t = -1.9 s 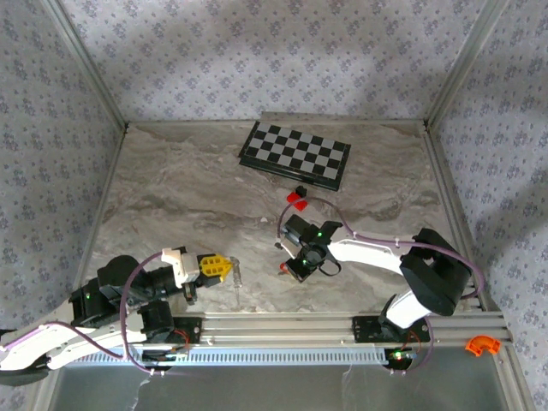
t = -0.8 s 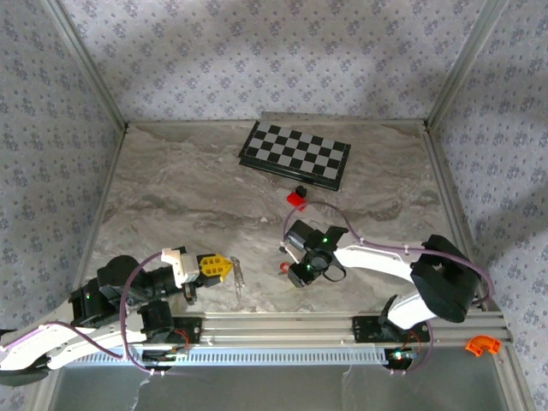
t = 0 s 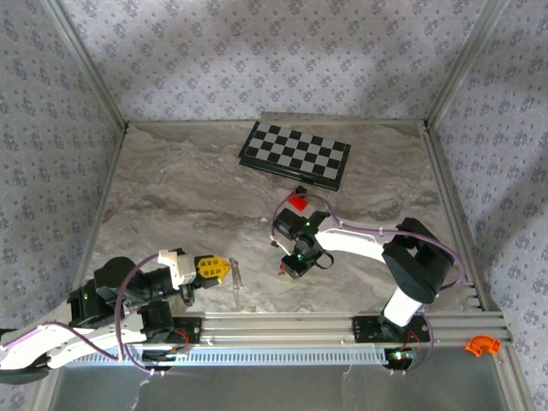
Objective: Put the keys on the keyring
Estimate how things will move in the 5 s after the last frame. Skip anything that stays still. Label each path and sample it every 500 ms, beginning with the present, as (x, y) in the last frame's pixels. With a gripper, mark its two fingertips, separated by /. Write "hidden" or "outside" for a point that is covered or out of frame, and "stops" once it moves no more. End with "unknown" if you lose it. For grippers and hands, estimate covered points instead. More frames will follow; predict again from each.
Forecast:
key with red tag: (284, 269) (284, 269) (291, 268) (293, 264) (292, 265) (291, 266) (292, 266) (293, 266) (292, 265) (292, 262) (291, 260)
robot's right gripper: (293, 274)/(297, 270) (295, 272)/(295, 272) (303, 267)/(303, 267) (300, 262)/(304, 260) (295, 245)/(306, 239) (298, 261)/(306, 253) (298, 261)/(303, 254) (300, 260)/(302, 258) (301, 260)/(302, 259) (301, 254)/(302, 254) (297, 253)/(301, 251)

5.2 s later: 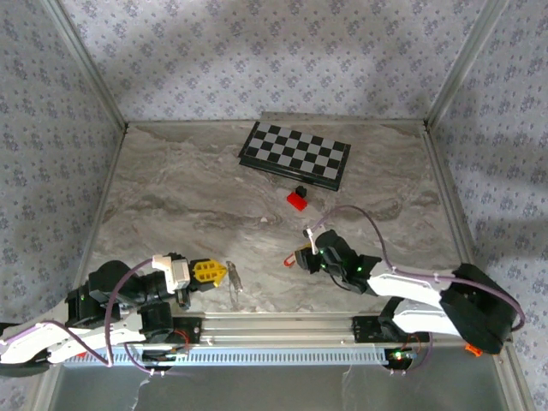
metal keyring plate with rings: (234, 283) (234, 282) (234, 282) (234, 278) (235, 273) (233, 269) stops
robot's left gripper: (227, 268)/(227, 268) (227, 267)/(227, 268) (227, 267)/(227, 268) (227, 267)/(227, 268) (228, 262)/(228, 263) (226, 254)/(226, 255) stops
robot's right gripper: (297, 251)/(305, 247) (295, 233)/(306, 225) (295, 261)/(303, 251) (295, 262)/(300, 254) (297, 262)/(299, 258) (298, 260)/(298, 260) (296, 260)/(297, 259) (290, 261)/(294, 255) (294, 261)/(299, 254) stops

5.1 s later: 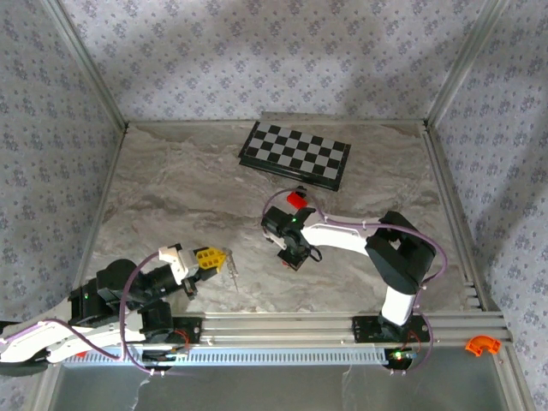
metal keyring plate with rings: (232, 267) (238, 274) (244, 280) (247, 281) (248, 279) (250, 277) (252, 275) stops
key with red tag: (289, 261) (280, 257) (271, 253) (264, 257) (258, 263) stops
robot's left gripper: (226, 254)/(226, 254) (226, 254)/(226, 254) (237, 264)/(237, 264) (241, 269)/(241, 269) (244, 265)/(245, 265) (248, 262)/(248, 262) stops
robot's right gripper: (297, 258)/(297, 258) (293, 251)/(293, 251) (275, 247)/(275, 247) (267, 253)/(267, 252) (262, 261)/(262, 261) stops

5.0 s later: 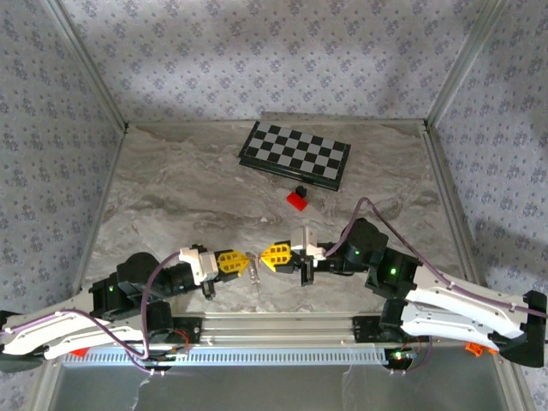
metal keyring plate with rings: (254, 272) (254, 272) (253, 272) (255, 274) (255, 276) (254, 279) (255, 278) (260, 275) (269, 272) (277, 287) (277, 286)
key with red tag: (259, 262) (258, 263) (256, 264) (258, 266) (258, 269) (258, 273) (258, 274) (262, 273) (270, 269) (279, 281) (279, 280)
robot's left gripper: (250, 258)/(250, 259) (250, 258)/(250, 259) (250, 258)/(250, 259) (252, 259)/(252, 259) (252, 261)/(252, 262) (251, 262)/(252, 263) (251, 263)/(251, 263) (256, 260)/(256, 260) (266, 257)/(266, 257) (272, 268)/(272, 269) (273, 267)/(273, 267)
robot's right gripper: (262, 258)/(263, 257) (262, 258)/(262, 257) (260, 258)/(260, 257) (260, 260)/(260, 259) (261, 264)/(261, 263) (259, 269)/(259, 268) (261, 269)/(261, 268) (266, 267)/(266, 266) (279, 278)/(280, 262) (286, 275)/(286, 259) (284, 273)/(283, 259)

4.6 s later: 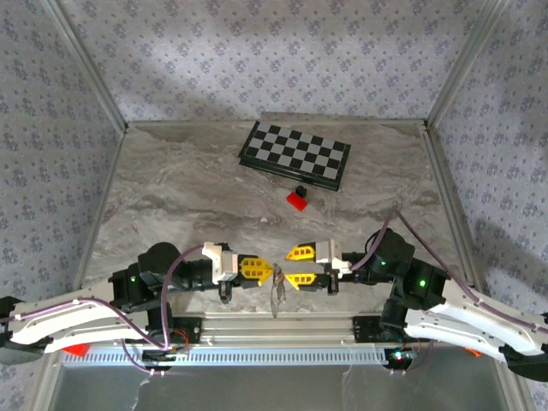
metal keyring plate with rings: (277, 289) (277, 286) (277, 284) (278, 283) (277, 281) (276, 280) (275, 281) (275, 280) stops
robot's left gripper: (272, 268)/(272, 269) (273, 266)/(273, 267) (273, 266)/(273, 266) (274, 264)/(274, 264) (271, 255)/(273, 262) (262, 255)/(263, 263) (272, 262)/(273, 268) (275, 267)/(275, 268) (270, 263)/(271, 263) (274, 263)/(274, 263) (275, 263)/(275, 263)
robot's right gripper: (286, 276)/(286, 259) (283, 273)/(283, 260) (280, 270)/(280, 262) (279, 266)/(279, 265) (279, 264)/(279, 263) (281, 267)/(281, 266) (280, 270)/(280, 269) (280, 270)/(280, 269) (279, 271)/(279, 259) (278, 270)/(278, 255) (284, 272)/(285, 251)

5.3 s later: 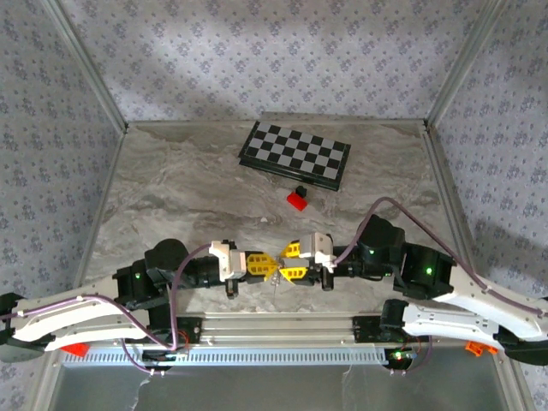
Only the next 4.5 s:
metal keyring plate with rings: (277, 276) (277, 281) (279, 272) (273, 276) (272, 274) (271, 275) (270, 278) (268, 283) (278, 275) (274, 277)
robot's left gripper: (277, 263)/(277, 264) (276, 262)/(276, 263) (268, 253)/(270, 260) (271, 257)/(273, 261) (270, 258)/(270, 259) (267, 259)/(267, 259) (268, 259)/(268, 259) (272, 260)/(272, 260) stops
robot's right gripper: (280, 271)/(281, 256) (278, 264)/(278, 263) (279, 260)/(279, 259) (276, 264)/(276, 263) (274, 266)/(274, 258) (273, 270)/(274, 258) (273, 262)/(273, 260) (273, 264)/(273, 263) (278, 270)/(278, 255) (280, 268)/(281, 246)

